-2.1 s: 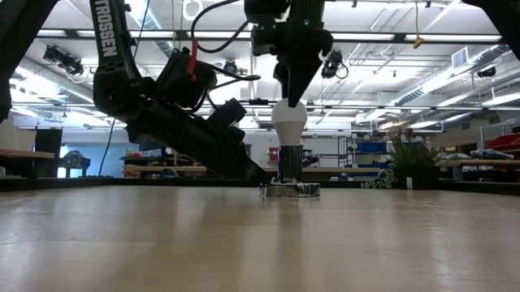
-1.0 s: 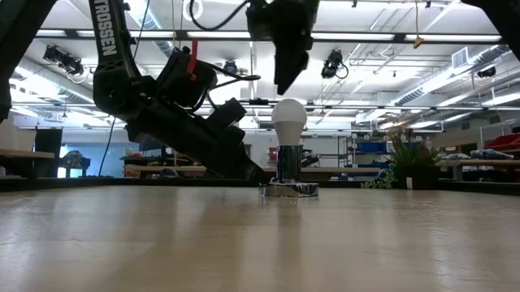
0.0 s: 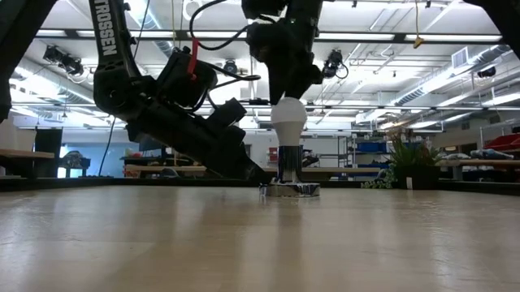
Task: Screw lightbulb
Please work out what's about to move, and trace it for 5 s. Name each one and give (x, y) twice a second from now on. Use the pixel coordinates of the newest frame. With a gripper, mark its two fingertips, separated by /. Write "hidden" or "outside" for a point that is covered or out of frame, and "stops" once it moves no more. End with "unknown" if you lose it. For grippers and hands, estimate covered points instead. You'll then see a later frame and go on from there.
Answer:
robot's right gripper: (272, 104)/(284, 112) (275, 109)/(291, 116) (291, 101)/(283, 107) (284, 107)/(288, 112) (280, 103)/(289, 109) (278, 86)/(282, 89) (295, 86)/(295, 86) (296, 67)/(296, 67) (308, 65)/(308, 65) (316, 63)/(316, 63) (321, 73)/(321, 73)

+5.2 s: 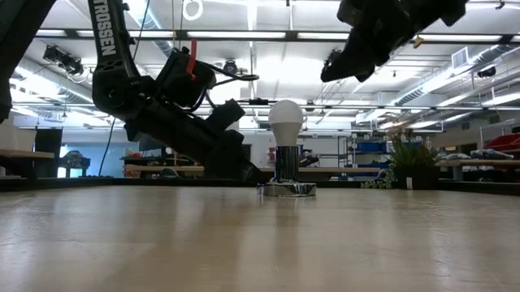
robot's left gripper: (265, 179)/(265, 179) (261, 168)/(261, 168) (256, 138)/(256, 138) (241, 120)/(241, 120) (232, 108)/(232, 108) (220, 98)/(220, 98) (214, 99)/(214, 99) (220, 114)/(220, 114) (235, 129)/(236, 129) (248, 144)/(248, 144) (258, 163)/(258, 163)
robot's right gripper: (322, 79)/(322, 79) (325, 84)/(325, 84) (323, 80)/(323, 80) (324, 76)/(324, 76) (328, 85)/(328, 85) (336, 101)/(336, 101) (336, 104)/(336, 104) (335, 105)/(335, 105) (335, 106)/(335, 106) (335, 105)/(335, 106) (324, 75)/(324, 76)

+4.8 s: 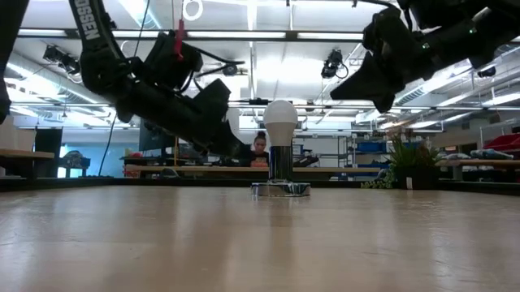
robot's left gripper: (254, 153)/(254, 153) (265, 163)/(265, 163) (262, 167)/(262, 167) (257, 177)/(257, 177) stops
robot's right gripper: (332, 98)/(332, 98) (313, 63)/(313, 66) (285, 64)/(291, 75) (269, 79)/(280, 90) (271, 93)/(284, 104) (272, 103)/(287, 114) (271, 112)/(285, 122) (281, 114)/(277, 117) (267, 92)/(283, 105) (267, 106)/(292, 119) (278, 115)/(291, 123)

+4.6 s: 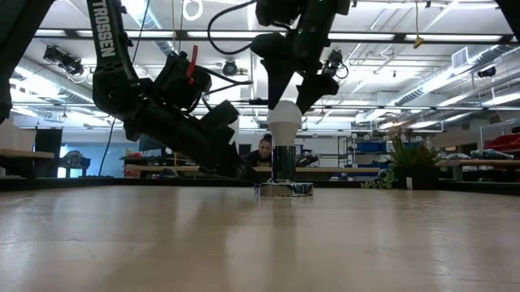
robot's right gripper: (271, 109)/(294, 121) (282, 115)/(290, 123) (280, 102)/(285, 110) (281, 96)/(304, 107) (278, 102)/(303, 114) (275, 102)/(301, 114) (266, 98)/(293, 113) (268, 111)/(293, 125) (280, 113)/(277, 119) (271, 108)/(277, 118) (264, 97)/(289, 110)

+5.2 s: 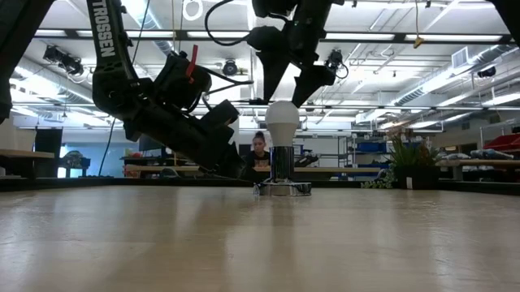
robot's right gripper: (266, 99)/(291, 111) (266, 109)/(291, 120) (274, 112)/(282, 118) (272, 103)/(271, 105) (265, 99)/(288, 109) (274, 112)/(287, 117) (276, 109)/(270, 109) (256, 85)/(273, 97) (269, 109)/(290, 119) (275, 115)/(287, 123) (286, 117)/(278, 120)

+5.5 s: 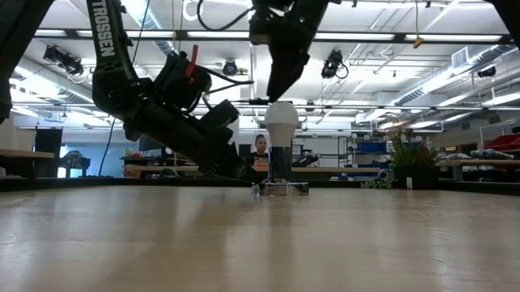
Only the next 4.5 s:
robot's right gripper: (270, 97)/(270, 103) (262, 99)/(284, 111) (268, 111)/(285, 120) (279, 111)/(274, 118) (267, 90)/(273, 100) (264, 98)/(285, 109) (273, 114)/(285, 121) (289, 116)/(281, 119) (269, 94)/(286, 103) (269, 113)/(292, 121)

